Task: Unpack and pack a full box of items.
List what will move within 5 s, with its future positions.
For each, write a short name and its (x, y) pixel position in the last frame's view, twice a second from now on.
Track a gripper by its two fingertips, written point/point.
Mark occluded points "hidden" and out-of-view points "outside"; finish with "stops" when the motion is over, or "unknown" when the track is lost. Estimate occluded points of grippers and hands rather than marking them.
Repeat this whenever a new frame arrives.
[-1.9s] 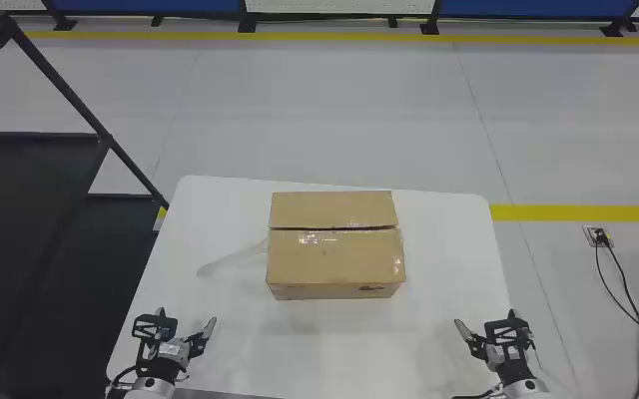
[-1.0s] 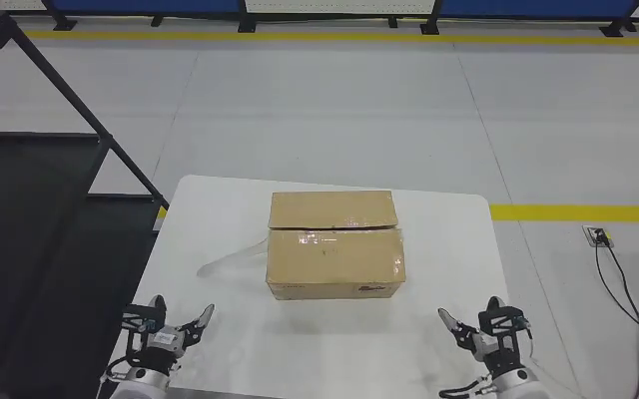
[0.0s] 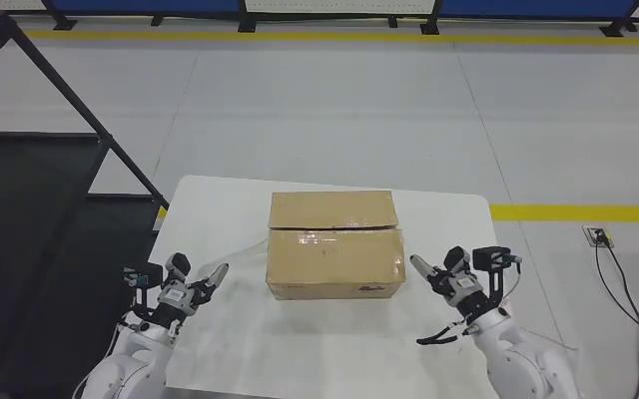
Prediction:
robot's left gripper: (178, 256)/(229, 267) (191, 239)/(241, 251) (190, 239)/(240, 250) (206, 239)/(252, 260) (237, 276)/(273, 321) (239, 276)/(275, 318) (239, 276)/(276, 318) (238, 277)/(276, 319) (245, 275)/(282, 317) stops
robot's right gripper: (409, 258)/(453, 251) (402, 231)/(419, 232) (401, 230)/(400, 228) (415, 299)/(398, 270) (391, 308)/(392, 293) (393, 251)/(387, 264) (383, 210)/(379, 243) (377, 163)/(374, 195) (370, 152)/(372, 184) (380, 133)/(385, 170) (367, 142)/(380, 179)

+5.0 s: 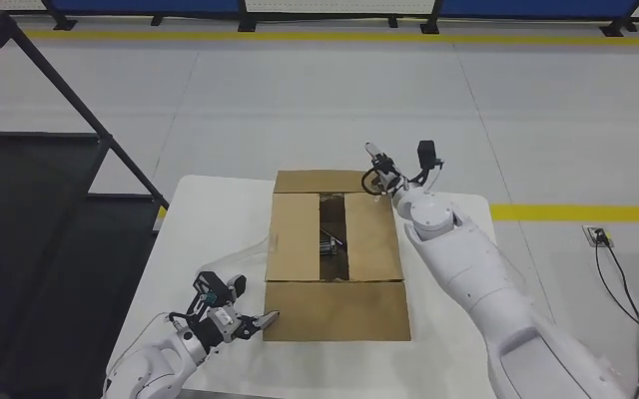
robot's left gripper: (241, 276)/(280, 316) (233, 273)/(273, 311) (221, 268)/(263, 302) (197, 262)/(243, 284) (203, 263)/(249, 288) (225, 257)/(272, 288) (216, 245)/(263, 260) (187, 254)/(233, 260) (174, 265)/(219, 266) (174, 261)/(221, 265) (160, 215)/(221, 233)
robot's right gripper: (367, 142)/(380, 179) (359, 151)/(376, 187) (338, 149)/(349, 181) (303, 203)/(323, 225) (296, 198)/(311, 227) (279, 168)/(287, 204) (269, 162)/(270, 200) (283, 168)/(286, 198) (318, 170)/(312, 191) (355, 177)/(342, 193) (382, 176)/(367, 193)

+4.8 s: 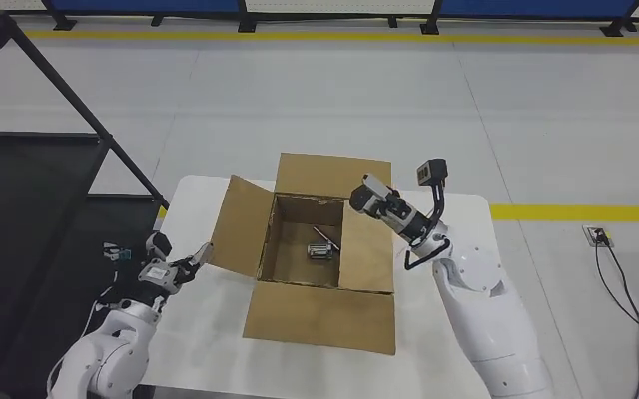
robot's left gripper: (159, 236)/(214, 245) (229, 212)/(281, 245) (282, 221)/(326, 250) (299, 233)/(341, 258) (316, 245)/(354, 266) (334, 263)/(366, 278) (344, 250)/(374, 270) (374, 237)/(412, 267) (412, 251)/(455, 285) (416, 266)/(459, 299) (421, 248)/(463, 279)
robot's right gripper: (368, 176)/(355, 193) (412, 191)/(391, 202) (434, 202)/(412, 213) (451, 215)/(418, 218) (476, 230)/(434, 223) (490, 231)/(446, 223) (498, 237)/(451, 227) (531, 228)/(474, 216) (586, 229)/(523, 217) (591, 231)/(527, 220) (588, 215)/(528, 207)

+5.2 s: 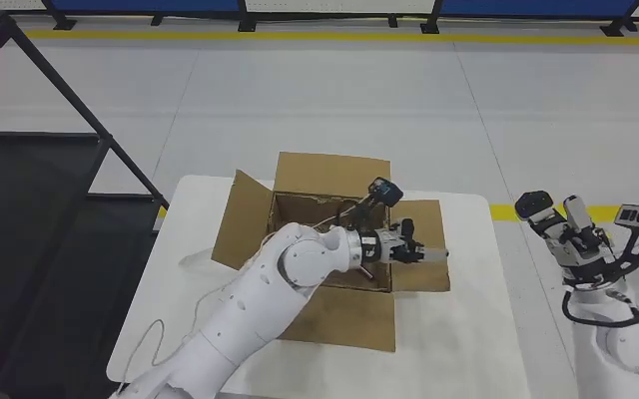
small white bottle: hidden (350, 238) (350, 238) (350, 238) (350, 238) (350, 238) (346, 224) (443, 237) (476, 254) (471, 262) hidden
metal rods with black band: (342, 253) (342, 253) (342, 253) (342, 253) (342, 253) (342, 253) (329, 261) stops
small silver metal part: hidden (319, 250) (319, 250) (319, 250) (319, 250) (319, 250) (315, 267) (310, 274) stops
robot's left gripper: (409, 227)/(449, 256) (267, 204)/(304, 228) (178, 229)/(204, 245) (163, 223)/(174, 228) (150, 221)/(149, 220) stops
robot's right gripper: (577, 199)/(525, 195) (419, 194)/(427, 185) (350, 203)/(379, 193) (314, 247)/(360, 214) (324, 251)/(368, 223) (332, 242)/(360, 227) (334, 217)/(344, 212) (441, 200)/(456, 199) (473, 245)/(485, 247) (464, 254)/(479, 257) (462, 222)/(525, 235)

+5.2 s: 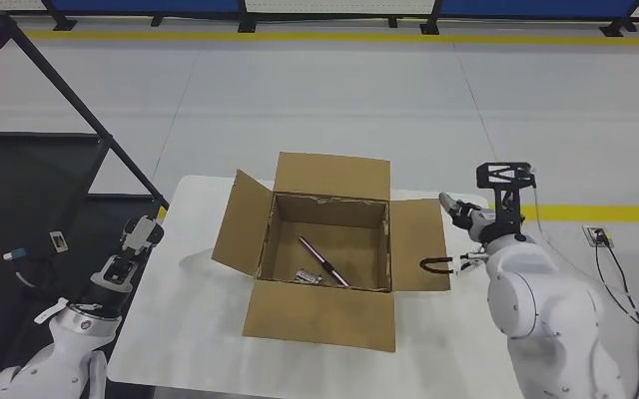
metal rods with black band: (324, 262) (324, 262) (324, 262) (324, 262) (325, 262) (325, 262) (321, 256) (309, 237) (320, 219) (388, 232) (454, 279)
robot's left gripper: (149, 222)/(148, 220) (137, 234)/(127, 227) stops
robot's right gripper: (435, 196)/(509, 197) (307, 231)/(355, 193) (299, 262)/(343, 231) (311, 271)/(350, 247) (320, 267)/(342, 255) (323, 268)/(338, 260) (324, 255)/(325, 254) (303, 235)/(304, 234) (301, 212)/(302, 212) (395, 217)/(397, 217) (460, 282)/(461, 282)

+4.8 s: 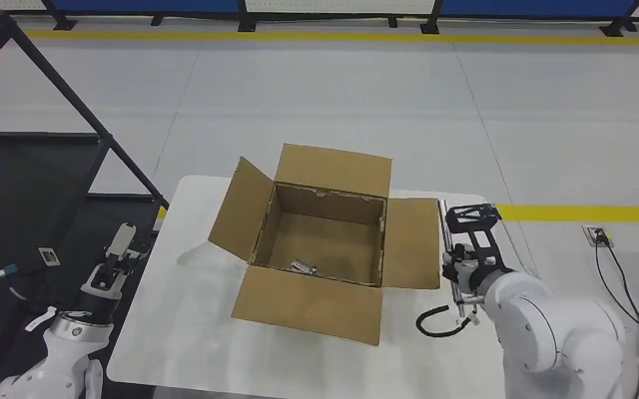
metal rods with black band: (451, 259) (457, 308) (450, 299) (445, 294) (444, 294) hidden hidden hidden hidden (444, 294) (444, 294)
robot's left gripper: (137, 234)/(127, 227) (137, 234)/(127, 227) (137, 234)/(127, 227) (137, 234)/(127, 227) (137, 234)/(127, 227) (134, 235)/(126, 228) (144, 251)/(147, 242) (164, 254)/(174, 247) (157, 246)/(166, 237) (135, 238)/(135, 226) (130, 238)/(131, 226)
robot's right gripper: (447, 255)/(449, 255) (454, 304)/(455, 304) (447, 294)/(448, 294) (442, 289)/(444, 290) (430, 276)/(455, 277) (394, 221)/(461, 212) (305, 223)/(358, 194) (282, 264)/(325, 233) (276, 285)/(316, 247) (288, 278)/(328, 243) (288, 269)/(328, 235)

